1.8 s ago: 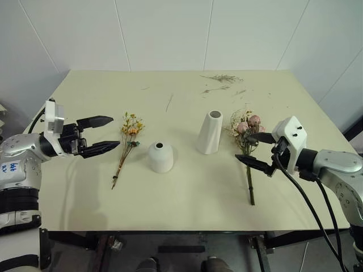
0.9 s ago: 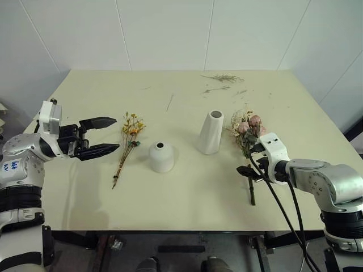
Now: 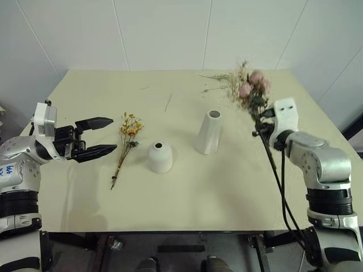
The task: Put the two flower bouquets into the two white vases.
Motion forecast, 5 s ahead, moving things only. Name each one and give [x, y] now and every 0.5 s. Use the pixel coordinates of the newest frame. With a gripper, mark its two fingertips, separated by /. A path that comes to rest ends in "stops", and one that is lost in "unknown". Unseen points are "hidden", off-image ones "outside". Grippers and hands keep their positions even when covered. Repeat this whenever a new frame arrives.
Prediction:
pink rose bouquet: [254, 103] [233, 46] [213, 22] [206, 29] [204, 35] [203, 43] [204, 52] [213, 58] [228, 59] stops
left gripper: [113, 121]/[117, 146] [114, 119]/[118, 144] [112, 118]/[117, 144] [110, 120]/[115, 146] [111, 121]/[116, 147] [111, 121]/[116, 147] [110, 120]/[115, 146] [108, 121]/[114, 147] [109, 122]/[114, 148] [110, 124]/[115, 150] [108, 127]/[116, 151]
right gripper: [260, 122]/[257, 125] [237, 71]/[229, 72] [214, 46]/[204, 47] [208, 55]/[199, 57] [207, 67]/[199, 68] [206, 80]/[199, 82] [208, 90]/[200, 92] [213, 94]/[199, 98] [220, 92]/[197, 103] [222, 96]/[202, 113] [226, 103]/[207, 122]

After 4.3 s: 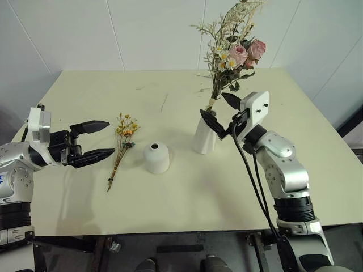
pink rose bouquet: [230, 59] [230, 59] [230, 59] [234, 60] [237, 60] [238, 61] [239, 61] [241, 61] [245, 60] [248, 60] [248, 60]
yellow flower bouquet: [123, 145] [123, 145] [123, 145] [126, 144] [127, 144] [128, 144] [130, 143] [129, 128] [126, 90] [128, 50] [137, 39]
short round white vase: [156, 158] [156, 158] [156, 158] [159, 157] [161, 157] [162, 157] [163, 156] [164, 156] [166, 156] stops
left gripper: [110, 124]/[115, 150] [109, 126]/[115, 151] [108, 128]/[116, 152] [102, 138]/[119, 150] [107, 156]/[125, 161] [117, 160]/[134, 163] [126, 155]/[137, 158] [133, 140]/[137, 142] [132, 110]/[135, 111] [135, 78]/[138, 80] [146, 58]/[149, 61]
right gripper: [221, 93]/[200, 109] [224, 100]/[205, 118] [227, 108]/[210, 128] [231, 120]/[218, 143] [233, 127]/[228, 156] [237, 128]/[236, 158] [240, 127]/[240, 158] [241, 127]/[242, 158] [244, 127]/[245, 158] [246, 128]/[248, 161] [246, 131]/[246, 164]

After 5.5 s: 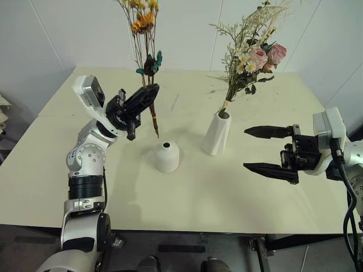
yellow flower bouquet: [147, 54] [149, 61] [156, 63] [162, 66] [166, 70] [169, 74] [178, 80] [218, 106] [218, 106] [218, 106] [207, 92]
left gripper: [157, 84]/[159, 87] [159, 91]/[161, 94] [164, 96]/[166, 99] [168, 101]/[171, 104] [171, 105]/[173, 107] [174, 108]/[176, 111] [176, 111]/[178, 117] [176, 111]/[181, 128] [184, 117]/[189, 138] [199, 113]/[200, 138] [193, 115]/[195, 130]
right gripper: [244, 131]/[243, 164] [243, 133]/[240, 165] [243, 132]/[240, 165] [243, 132]/[239, 164] [245, 129]/[242, 162] [247, 125]/[246, 158] [249, 121]/[248, 155] [249, 121]/[248, 155] stops

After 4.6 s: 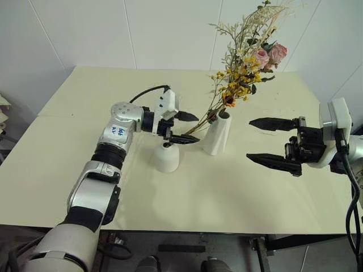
yellow flower bouquet: [218, 106] [204, 89] [189, 72] [171, 59] [162, 59] [158, 62] [160, 68] [163, 72] [164, 78] [168, 82] [177, 88]
left gripper: [199, 120]/[200, 140] [192, 113]/[193, 127] [185, 107]/[186, 114] [177, 103]/[179, 106] [175, 103]/[177, 105] [174, 104]/[175, 106] [175, 107]/[176, 110] [176, 110]/[178, 113] [175, 116]/[177, 118] [176, 118]/[177, 121] [176, 120]/[179, 127]

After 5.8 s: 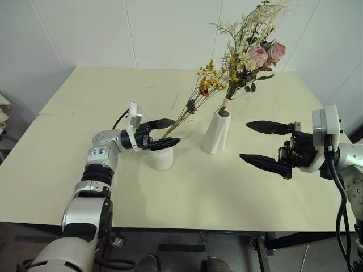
yellow flower bouquet: [195, 101] [196, 101] [195, 100] [201, 99] [208, 95] [199, 92] [196, 87] [196, 85] [191, 78] [180, 63] [161, 54]
short round white vase: [161, 155] [162, 155] [161, 155] [159, 147] [159, 140] stops
left gripper: [175, 121]/[181, 139] [172, 113]/[174, 135] [176, 119]/[178, 140] [180, 121]/[182, 133] [183, 120]/[185, 123] [179, 117]/[180, 120] [179, 114]/[180, 117] [181, 113]/[182, 116] [181, 109]/[182, 112] [181, 100]/[182, 103] [174, 92]/[175, 95]

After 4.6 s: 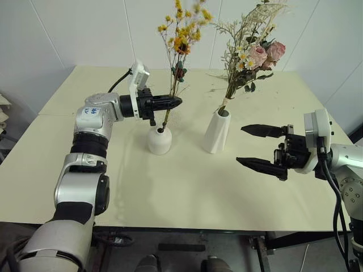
yellow flower bouquet: [178, 60] [157, 52] [141, 46] [137, 51] [141, 56] [143, 60] [146, 63] [148, 66] stops
left gripper: [181, 99]/[182, 101] [172, 91]/[174, 94] [161, 83]/[163, 86] [158, 86]/[159, 88] [162, 88]/[164, 91] [161, 91]/[163, 93] [162, 94]/[164, 97] [164, 98]/[165, 101] stops

